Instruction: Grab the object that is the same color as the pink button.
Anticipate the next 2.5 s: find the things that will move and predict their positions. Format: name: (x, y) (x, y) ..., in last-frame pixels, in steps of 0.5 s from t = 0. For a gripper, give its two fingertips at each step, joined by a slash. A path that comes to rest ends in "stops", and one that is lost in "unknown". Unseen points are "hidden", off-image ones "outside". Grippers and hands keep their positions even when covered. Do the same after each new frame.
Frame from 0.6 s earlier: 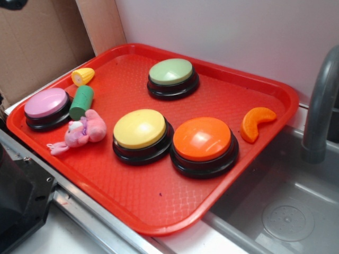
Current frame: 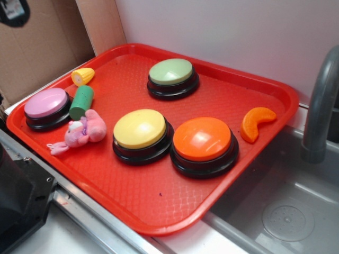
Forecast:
pink plush bunny: (82, 132) (82, 132) (82, 132) (82, 132) (84, 131) (77, 116)
robot's right gripper: outside/(16, 12) (31, 41)/(50, 63) (54, 86)/(70, 114) (70, 116)/(84, 143) (77, 123)/(89, 146) (66, 118)/(78, 133)

